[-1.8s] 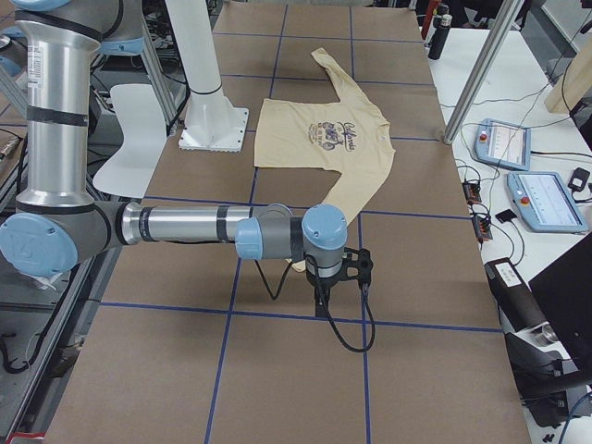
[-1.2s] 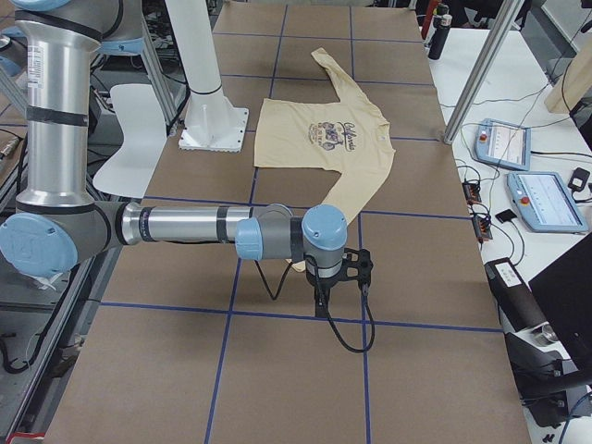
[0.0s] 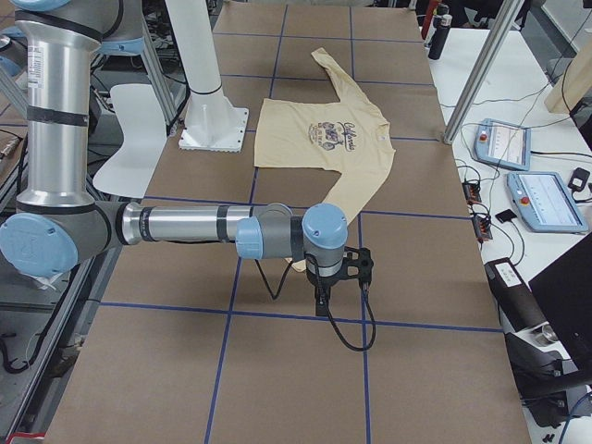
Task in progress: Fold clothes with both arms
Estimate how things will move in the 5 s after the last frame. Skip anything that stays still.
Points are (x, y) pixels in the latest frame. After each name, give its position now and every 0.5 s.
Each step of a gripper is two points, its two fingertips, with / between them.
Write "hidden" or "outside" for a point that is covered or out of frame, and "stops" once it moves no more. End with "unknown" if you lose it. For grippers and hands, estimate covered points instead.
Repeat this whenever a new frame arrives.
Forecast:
robot's right gripper: (323, 277)/(322, 309) (326, 265)/(325, 296) (318, 244)/(314, 271) (307, 247)/(303, 268) (304, 264)/(302, 277) (305, 267)/(304, 274) (305, 266)/(304, 271) (306, 255)/(306, 255) (336, 209)/(336, 210) (371, 150)/(371, 150) (382, 105)/(382, 105)

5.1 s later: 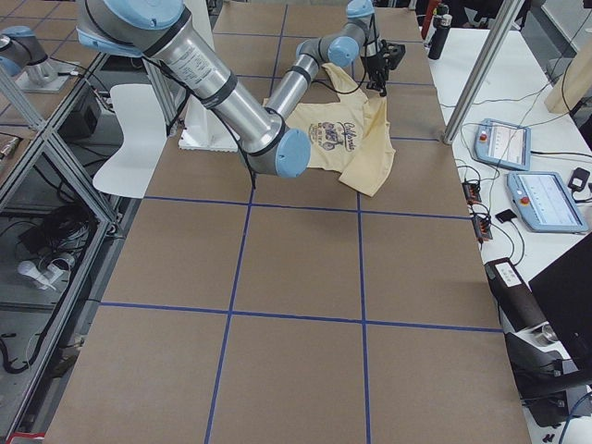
robot's left gripper: outside outside outside outside outside/(338, 2) (333, 14)/(326, 21) (327, 27)/(323, 33) (323, 41)/(321, 46) (324, 46)/(322, 51) (324, 51)/(322, 55) (321, 53)/(320, 55)
robot's right gripper: (383, 95)/(383, 95) (373, 76)/(373, 76) (370, 67)/(369, 70) (376, 58)/(367, 71) (382, 88)/(374, 102) (385, 140)/(384, 158) (377, 197)/(380, 221) (371, 215)/(375, 241) stops

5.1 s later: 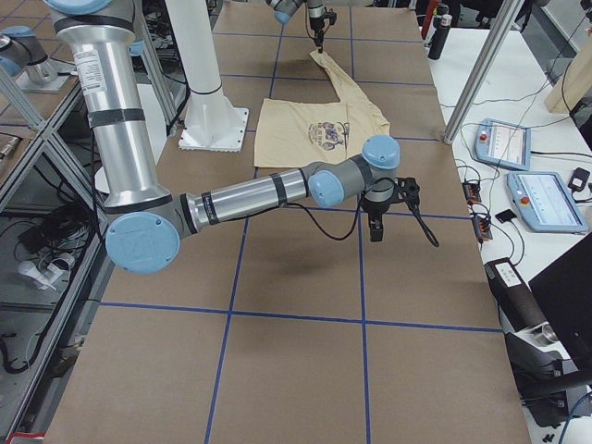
robot's left gripper: (321, 54)/(320, 54) (326, 54)/(326, 54) (343, 58)/(343, 58) (354, 71)/(354, 71) (356, 99)/(356, 99) (354, 126)/(355, 127) (351, 130)/(355, 137) (342, 116)/(344, 126) (317, 96)/(315, 104) (296, 86)/(292, 94) (281, 90)/(278, 98)
robot's right gripper: (371, 213)/(374, 240) (371, 214)/(374, 240) (371, 215)/(374, 241) (370, 216)/(373, 242) (370, 215)/(373, 242) (371, 215)/(373, 241) (372, 210)/(373, 236) (358, 177)/(354, 200) (320, 151)/(313, 171) (289, 145)/(281, 163) (280, 144)/(272, 161)

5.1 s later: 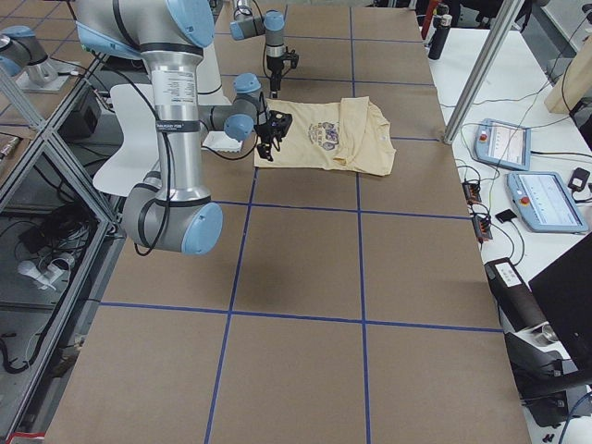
robot's left gripper: (279, 91)/(275, 99) (269, 97)/(267, 102) (266, 99)/(264, 104) (265, 101)/(264, 104) (264, 102)/(264, 102) stops
robot's right gripper: (280, 143)/(272, 161) (280, 142)/(272, 160) (280, 143)/(271, 160) (278, 143)/(270, 161) (273, 147)/(264, 164) (266, 156)/(261, 166) (259, 161)/(255, 169) (256, 163)/(252, 170) (257, 165)/(257, 166) (260, 163)/(259, 166) (261, 160)/(261, 160)

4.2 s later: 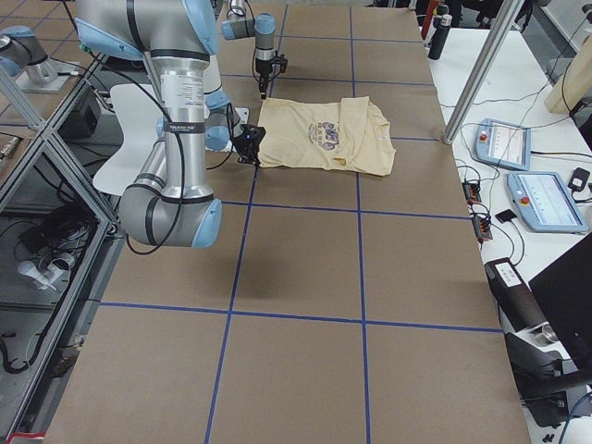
cream long-sleeve printed shirt: (326, 136) (323, 133) (321, 130) (319, 127) (319, 126) (319, 125) (319, 125) (320, 127) stops
robot's left gripper: (264, 100)/(264, 100) (264, 100)/(264, 100) (262, 97)/(262, 97) (249, 73)/(249, 73) (251, 51)/(251, 51) (289, 63)/(289, 63) (316, 59)/(316, 59) (322, 73)/(322, 73) (319, 83)/(319, 83) (322, 88)/(322, 88) (331, 77)/(330, 80)
robot's right gripper: (259, 165)/(258, 166) (261, 162)/(260, 163) (263, 156)/(262, 156) (259, 130)/(259, 130) (254, 109)/(254, 109) (297, 119)/(297, 119) (335, 131)/(335, 131) (352, 127)/(352, 127) (359, 133)/(359, 133) (364, 142)/(364, 142) (371, 135)/(367, 146)

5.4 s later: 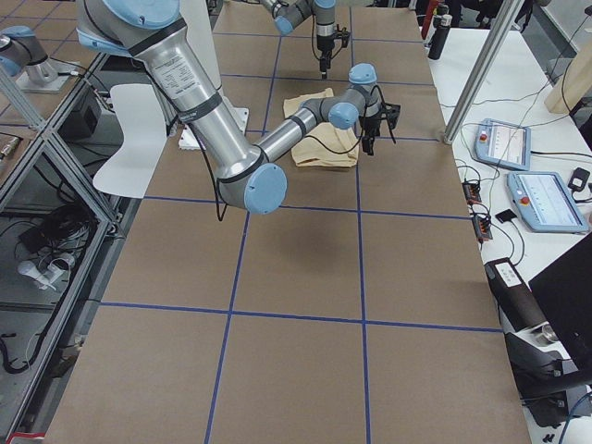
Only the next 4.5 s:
cream long-sleeve printed shirt: (320, 130) (320, 130) (320, 130) (320, 130) (320, 130) (320, 130) (320, 130) (320, 130) (327, 124) (333, 118)
robot's left gripper: (328, 72)/(324, 80) (300, 85)/(297, 93) (287, 95)/(286, 102) (280, 100)/(278, 106) (280, 102)/(278, 107) (284, 102)/(283, 106) (284, 102)/(283, 106) (287, 102)/(287, 102) (314, 89)/(314, 89) (351, 85)/(351, 86)

